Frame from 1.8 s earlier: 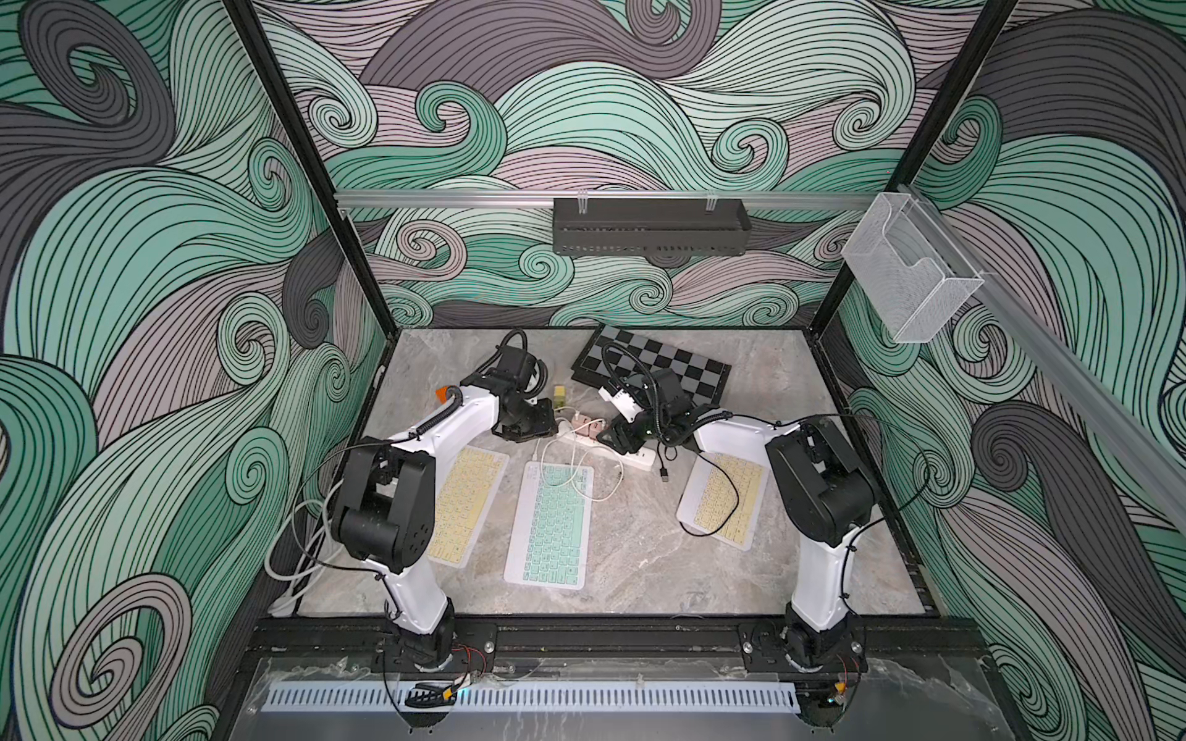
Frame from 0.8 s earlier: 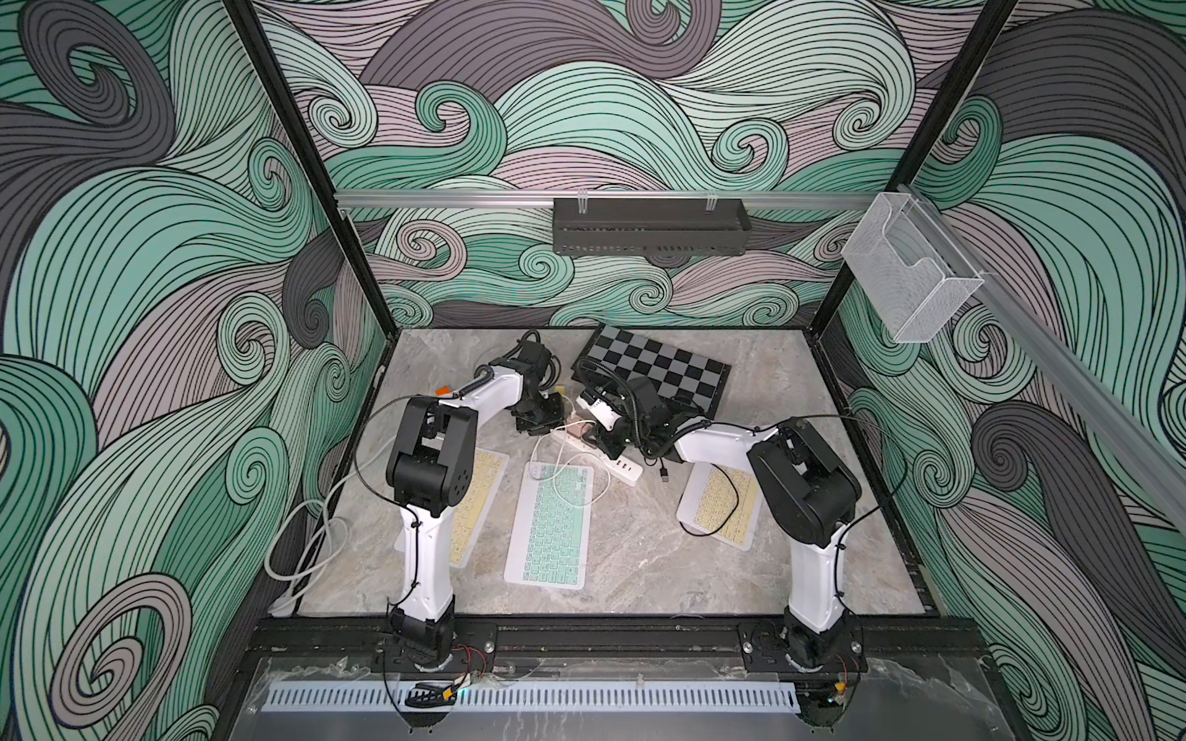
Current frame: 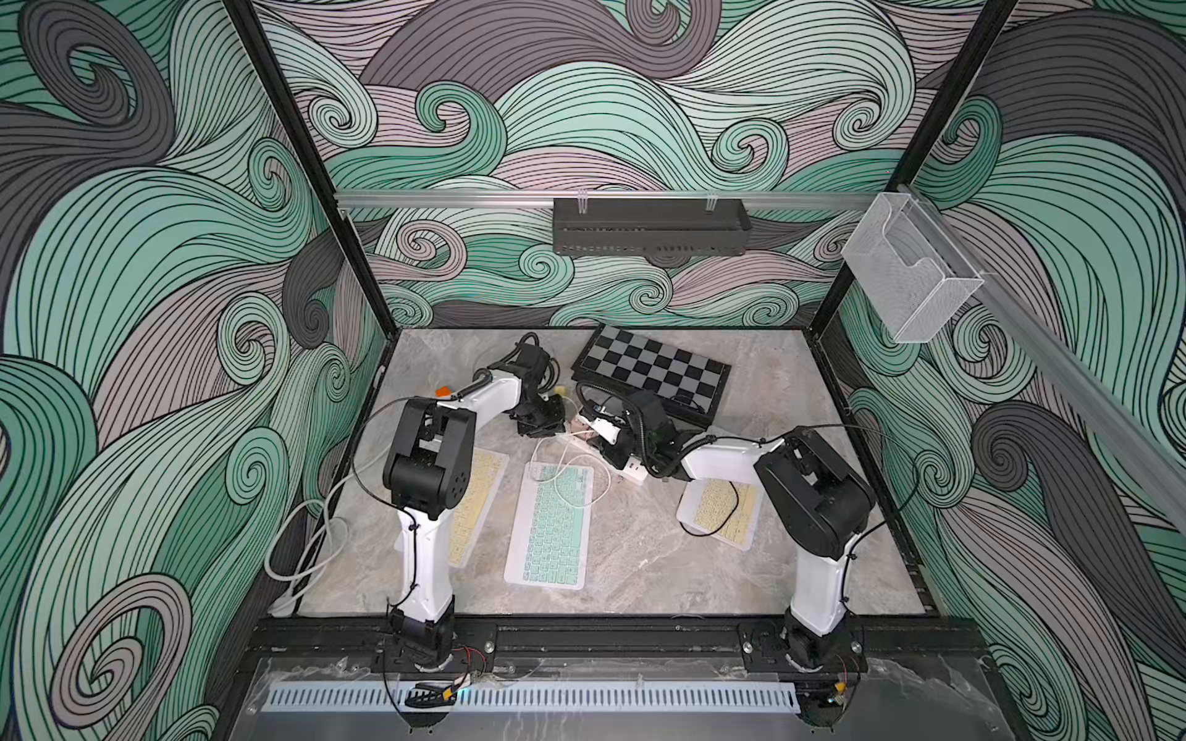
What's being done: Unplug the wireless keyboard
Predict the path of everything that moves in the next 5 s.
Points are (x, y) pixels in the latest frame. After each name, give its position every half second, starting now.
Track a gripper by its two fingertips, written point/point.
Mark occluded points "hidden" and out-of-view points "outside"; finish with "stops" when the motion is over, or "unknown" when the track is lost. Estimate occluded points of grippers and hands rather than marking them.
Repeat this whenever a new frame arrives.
pink charger: (597, 435) (597, 430) (600, 429) (602, 435) (606, 424) (611, 407) (624, 391) (638, 384) (640, 373) (635, 364) (631, 366)
white charging cable: (571, 469) (572, 466) (573, 467) (576, 467) (578, 461) (579, 456) (581, 453) stops
robot's left gripper: (555, 434)/(563, 432) (556, 428)/(562, 426) (559, 429)/(564, 427) (565, 431)/(571, 429) (567, 431)/(572, 429) (567, 429)/(576, 427) (567, 422)/(583, 418) (586, 403)/(603, 400) (612, 397)/(623, 393) (618, 376)/(629, 373) (605, 395)/(621, 400)
robot's right gripper: (589, 441)/(595, 431) (585, 428)/(591, 420) (589, 436)/(595, 426) (597, 439)/(604, 431) (594, 424)/(601, 416) (596, 417)/(603, 409) (627, 391)/(634, 381) (640, 395)/(645, 381) (632, 375)/(636, 366) (620, 381)/(623, 372) (617, 384)/(619, 375)

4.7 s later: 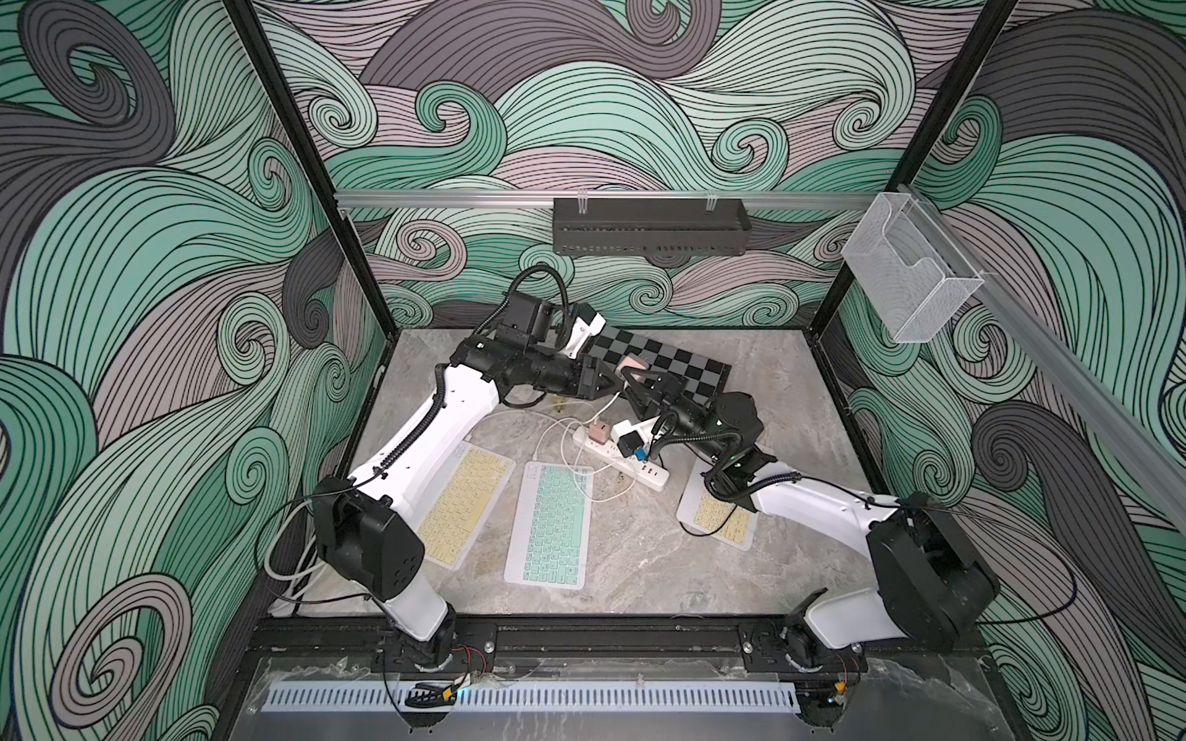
pink charger: (632, 365) (630, 367) (630, 367) (633, 363) (672, 353) (728, 397) (727, 417) stops
white charging cable: (584, 446) (584, 446) (584, 446) (584, 447) (587, 455) (626, 482) (626, 506) stops
robot's left gripper: (608, 385)/(622, 386) (612, 388)/(627, 395) (618, 398)/(620, 399) (613, 403)/(615, 404) (619, 400)/(621, 401) (726, 434)/(728, 434) (706, 474)/(708, 475) (701, 479)/(709, 482) (674, 459)/(689, 463) (546, 462)/(561, 459) (507, 485)/(520, 478)
robot's right gripper: (619, 379)/(622, 371) (616, 383)/(619, 374) (615, 384)/(618, 375) (623, 371)/(626, 361) (665, 358)/(673, 346) (728, 385)/(737, 389) (729, 406)/(736, 413) (732, 398)/(746, 410) (736, 373)/(752, 384) (608, 464)/(623, 462) (552, 474)/(568, 467)

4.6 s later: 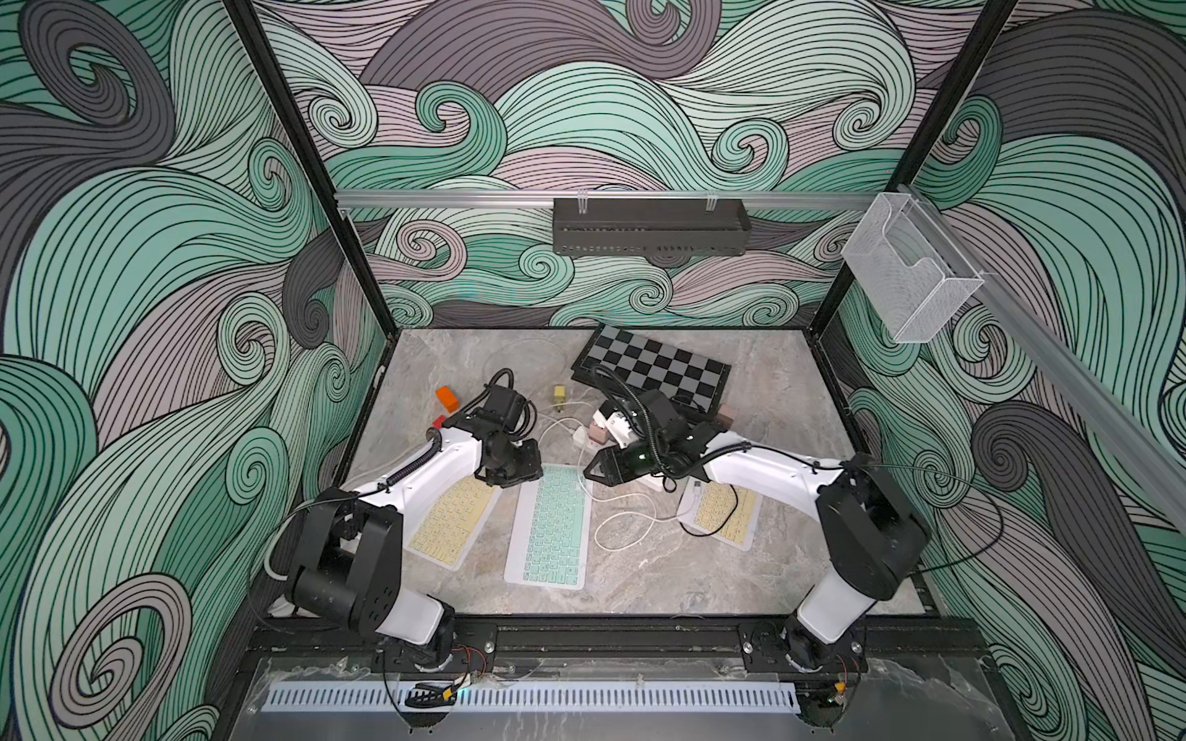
mint green keyboard: (550, 524) (550, 524) (550, 524) (550, 524) (552, 524) (556, 521) (573, 513) (599, 504) (606, 504) (596, 492) (596, 496)
white charging cable: (621, 511) (621, 511) (621, 511) (620, 510) (618, 507) (620, 504) (624, 503) (629, 504) (633, 504) (638, 498) (641, 496)
robot's left gripper: (527, 477)/(542, 473) (505, 489)/(518, 482) (492, 485)/(504, 477) (491, 484)/(502, 477) (493, 486)/(506, 478) (514, 489)/(532, 478) (539, 470)/(545, 466) (557, 471)/(563, 468) (573, 469)/(575, 468) (571, 452)/(573, 452) (578, 453)/(579, 453)
robot's right gripper: (586, 474)/(601, 469) (548, 464)/(565, 457) (537, 441)/(557, 438) (532, 425)/(548, 425) (542, 422)/(544, 423) (538, 401)/(539, 401) (540, 400)/(541, 401) (539, 402)/(540, 403) (543, 405)/(544, 405) (563, 398)/(570, 402) (574, 400)/(575, 398)

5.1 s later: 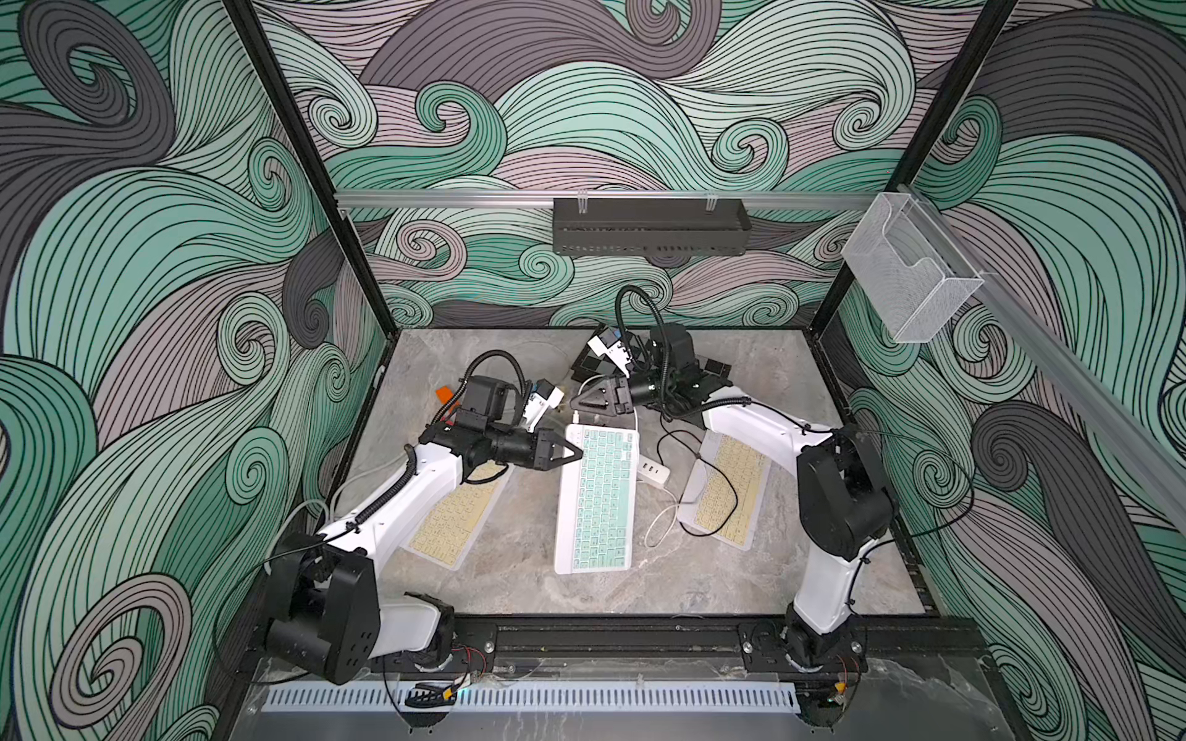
mint green keyboard: (597, 498) (597, 489) (597, 479) (597, 488) (595, 498) (592, 509) (591, 525) (588, 529) (582, 528) stops
white charging cable: (641, 496) (641, 492) (641, 487) (647, 484) (660, 479) (674, 475) stops
robot's left gripper: (579, 454)/(580, 454) (578, 454)/(579, 454) (577, 442)/(578, 442) (581, 459)/(583, 459) (576, 464)/(578, 464) (576, 464)/(578, 464) (574, 479)/(576, 478) (570, 485)/(573, 483) (552, 491)/(561, 488) (539, 480)/(555, 476) (533, 457)/(549, 453)
robot's right gripper: (572, 405)/(573, 402) (569, 416)/(569, 415) (566, 398)/(566, 398) (578, 347)/(578, 346) (620, 369)/(621, 370) (696, 350)/(698, 351) (707, 409)/(715, 414) (708, 393)/(721, 402) (703, 400)/(720, 411) (691, 396)/(713, 406) (626, 404)/(646, 399)

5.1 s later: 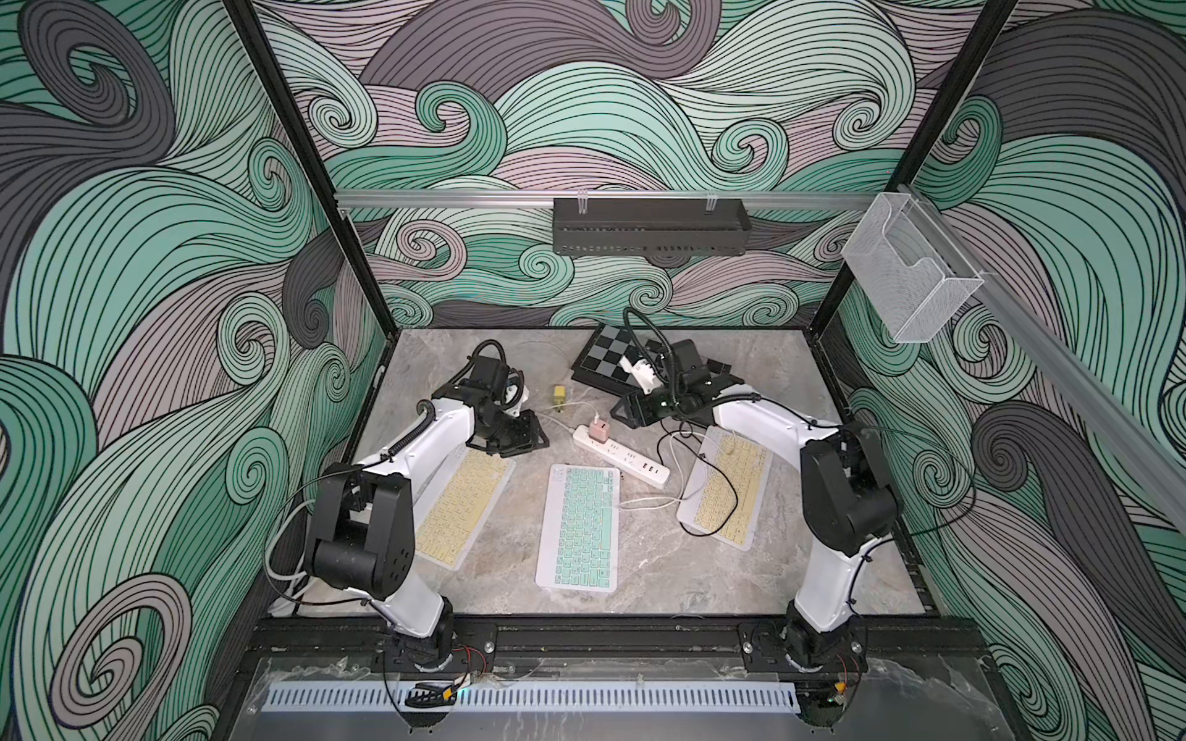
robot's left gripper: (532, 449)/(548, 444) (542, 445)/(556, 438) (561, 448)/(574, 441) (574, 440)/(582, 434) (579, 436)/(582, 433) (582, 437)/(586, 434) (585, 434)/(587, 432) (586, 429)/(587, 427) stops
robot's right gripper: (612, 414)/(632, 406) (589, 428)/(607, 414) (588, 441)/(599, 431) (589, 440)/(596, 432) (593, 442)/(601, 434) (595, 443)/(603, 435) (594, 439)/(603, 434) (593, 431)/(602, 423) stops

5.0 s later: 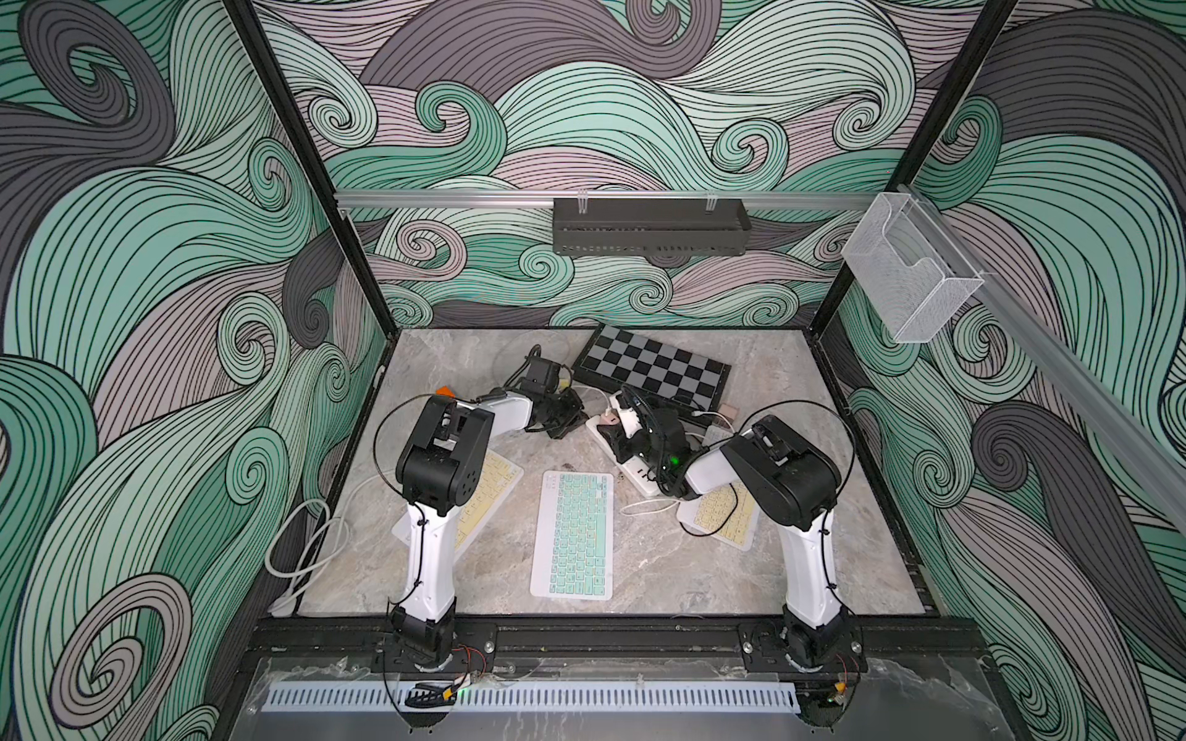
white power strip: (625, 459) (628, 459) (644, 467) (661, 475) stops
pink charger: (610, 419) (612, 417) (611, 389) (610, 361) (615, 345) (625, 337) (637, 341) (622, 370) (614, 382) stops
white charging cable: (678, 472) (678, 472) (678, 482) (678, 492) stops
small yellow block: (563, 385) (565, 383) (590, 394) (615, 404) (625, 408) (625, 408) (625, 408) hidden hidden hidden hidden
robot's left gripper: (589, 425)/(590, 424) (592, 426)/(593, 425) (610, 438)/(610, 437) (618, 446)/(619, 445) (588, 424)/(596, 415) (573, 407)/(582, 403) (539, 393)/(555, 389) (582, 358)/(593, 350) (602, 386)/(615, 380) (597, 382)/(612, 382) (599, 397)/(609, 399)
robot's right gripper: (596, 426)/(604, 420) (598, 425)/(607, 419) (574, 343)/(583, 334) (587, 349)/(595, 339) (595, 361)/(603, 351) (613, 338)/(618, 325) (633, 338)/(636, 325) (611, 379)/(613, 364) (605, 374)/(606, 361) stops

